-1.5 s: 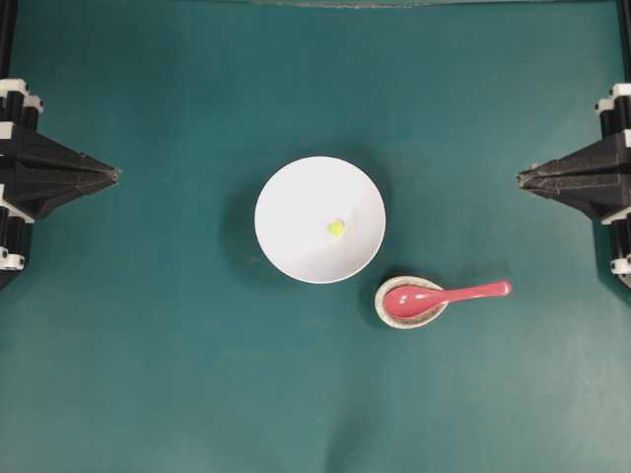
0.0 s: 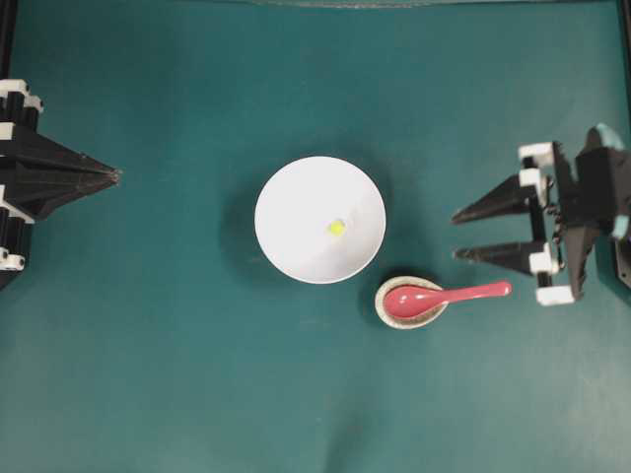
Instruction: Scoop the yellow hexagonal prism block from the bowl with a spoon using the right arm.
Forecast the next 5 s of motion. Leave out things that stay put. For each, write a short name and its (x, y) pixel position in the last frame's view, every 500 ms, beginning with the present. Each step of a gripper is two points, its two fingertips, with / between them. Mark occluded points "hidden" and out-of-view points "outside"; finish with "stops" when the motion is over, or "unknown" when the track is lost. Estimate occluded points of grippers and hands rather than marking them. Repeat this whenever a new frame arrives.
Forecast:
red spoon: (442, 298) (442, 298) (442, 298) (441, 299) (441, 299) (441, 299) (436, 300) (422, 286) (391, 250) (368, 214) (378, 225)
robot's right gripper: (462, 267)/(457, 206) (460, 306)/(450, 250) (462, 325)/(453, 272) (465, 320)/(457, 271) (464, 317)/(458, 268) (463, 318)/(456, 269) (457, 309)/(454, 276) (448, 317)/(443, 282) (415, 273)/(414, 237) (393, 228)/(400, 195) (396, 232)/(404, 200)

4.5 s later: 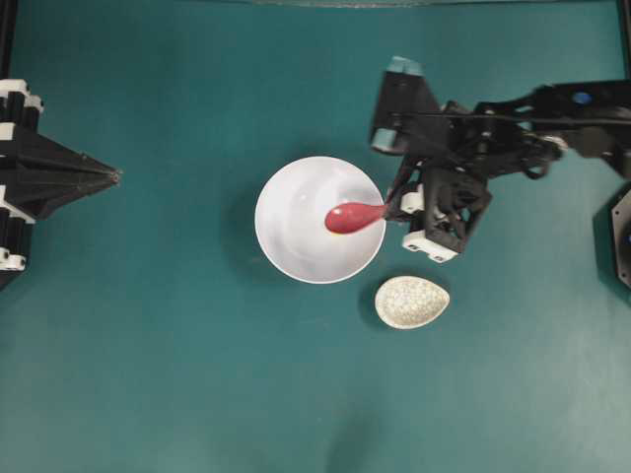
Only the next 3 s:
red spoon: (368, 214) (378, 225) (376, 225) (353, 218) (326, 209) (311, 200) (304, 190)
yellow hexagonal prism block: (336, 228) (336, 228) (336, 228) (315, 223) (286, 215) (270, 204) (262, 192)
robot's right gripper: (393, 228)/(400, 195) (396, 232)/(404, 200) (392, 233)/(401, 202) (368, 230)/(377, 199) (324, 214)/(334, 183) (313, 207)/(323, 176) (314, 193)/(324, 160)

